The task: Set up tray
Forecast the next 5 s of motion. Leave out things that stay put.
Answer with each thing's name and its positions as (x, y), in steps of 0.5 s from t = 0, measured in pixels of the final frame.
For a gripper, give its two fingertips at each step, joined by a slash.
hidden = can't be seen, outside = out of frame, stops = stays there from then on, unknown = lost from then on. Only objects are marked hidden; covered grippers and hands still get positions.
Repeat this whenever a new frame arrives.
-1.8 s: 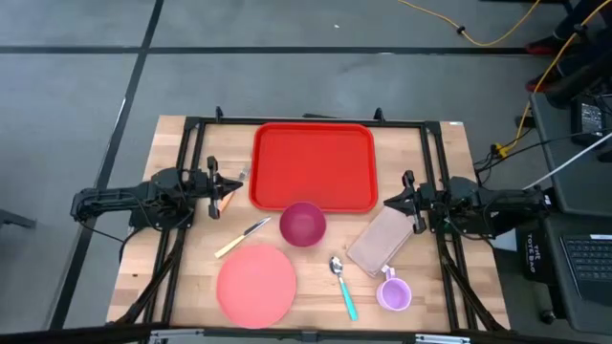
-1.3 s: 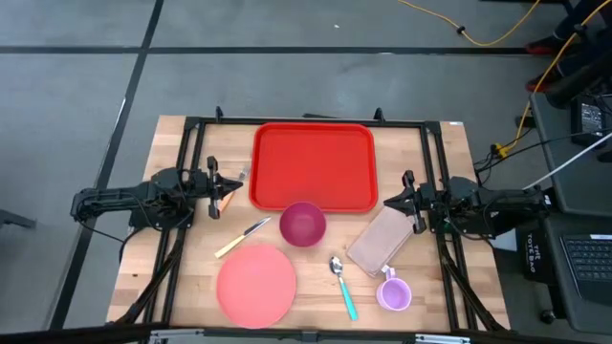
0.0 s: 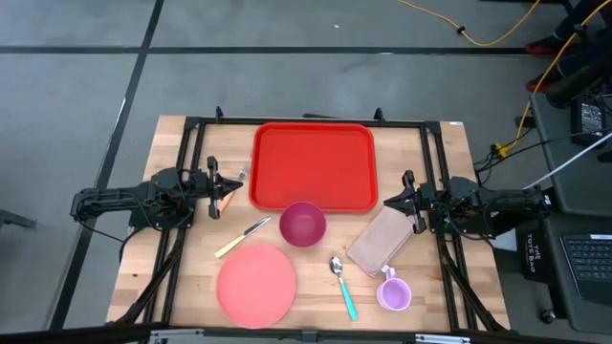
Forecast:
robot's left gripper: (243, 185)/(243, 185) (243, 185)/(243, 185) (243, 185)/(243, 185) (243, 185)/(243, 185) (243, 185)/(243, 185) (243, 181)/(243, 181) (242, 179)/(242, 180) (245, 185)/(245, 185) (250, 184)/(250, 184) (259, 188)/(259, 188) (265, 194)/(265, 194)
robot's right gripper: (385, 204)/(385, 202) (385, 204)/(385, 202) (385, 204)/(385, 202) (385, 204)/(385, 202) (385, 201)/(385, 200) (385, 200)/(385, 198) (384, 198)/(384, 198) (376, 192)/(376, 192) (366, 192)/(366, 191) (370, 217)/(370, 217) (390, 249)/(390, 249)

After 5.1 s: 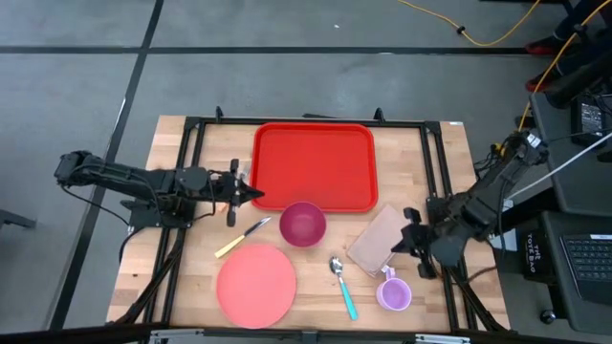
robot's right gripper: (394, 253)/(394, 253) (403, 269)/(403, 269) (405, 274)/(405, 272) (402, 271)/(402, 266) (402, 274)/(403, 263) (403, 284)/(404, 270) (403, 288)/(405, 275) (400, 289)/(402, 277) (399, 288)/(402, 279) (401, 290)/(404, 280) (400, 284)/(401, 280)

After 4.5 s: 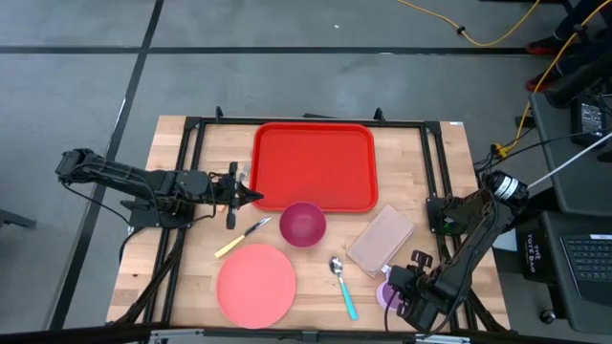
purple mug: (393, 292) (393, 292) (395, 287) (396, 274) (391, 252) (376, 233) (366, 216) (362, 211) (357, 208) (348, 206) (339, 204)
robot's left gripper: (264, 197)/(264, 197) (264, 197)/(264, 197) (264, 197)/(264, 197) (264, 197)/(264, 197) (264, 197)/(264, 197) (264, 197)/(264, 197) (277, 183)/(277, 184) (299, 175)/(299, 183) (318, 179)/(318, 192) stops
robot's right gripper: (401, 290)/(404, 280) (400, 284)/(401, 280) (401, 279)/(401, 278) (405, 263)/(406, 262) (398, 239)/(398, 239) (380, 221)/(380, 220) (369, 204)/(369, 203) (367, 202)/(367, 202) (354, 194)/(354, 193) (347, 192)/(347, 191) (336, 192)/(336, 191)

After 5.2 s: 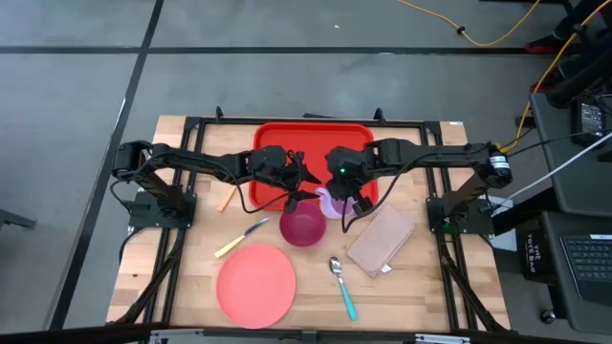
purple mug: (336, 204) (335, 203) (334, 203) (334, 203) (328, 193) (315, 167) (299, 161) (292, 153) (288, 145) (273, 145) (265, 143)
robot's left gripper: (321, 184)/(319, 196) (321, 187)/(320, 195) (321, 191)/(320, 193) (321, 192)/(320, 194) (318, 185)/(317, 187) (300, 158)/(300, 160) (281, 154)/(281, 157) (275, 146)/(275, 149) (267, 138)/(268, 140) (266, 129)/(267, 129) (267, 126)/(267, 126)
robot's right gripper: (333, 191)/(333, 191) (332, 190)/(331, 190) (332, 191)/(332, 190) (333, 193)/(330, 186) (339, 186)/(335, 175) (349, 183)/(346, 173) (352, 189)/(351, 189) (349, 194)/(349, 193) (344, 194)/(344, 193) (343, 191)/(343, 190) (343, 186)/(343, 186)

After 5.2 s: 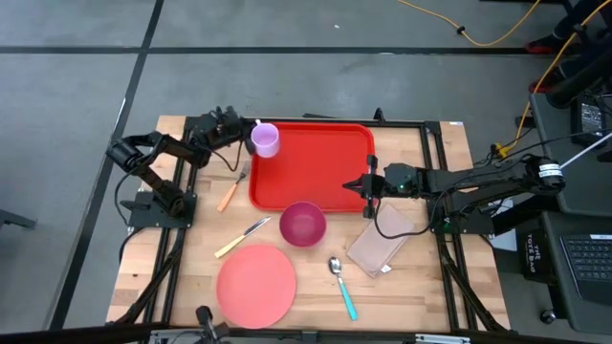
purple mug: (265, 140) (267, 133) (274, 130) (277, 131) (278, 131) (278, 132) (278, 132) (277, 133) (278, 134) stops

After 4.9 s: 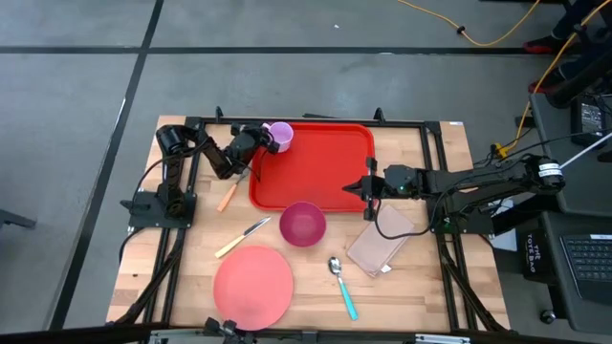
robot's left gripper: (263, 123)/(269, 125) (264, 125)/(270, 128) (264, 129)/(270, 133) (264, 129)/(270, 133) (275, 143)/(279, 149) (287, 160)/(288, 166) (288, 189)/(289, 189) (271, 225)/(271, 225) (253, 244)/(253, 244) (236, 243)/(236, 243) (235, 239)/(237, 242)

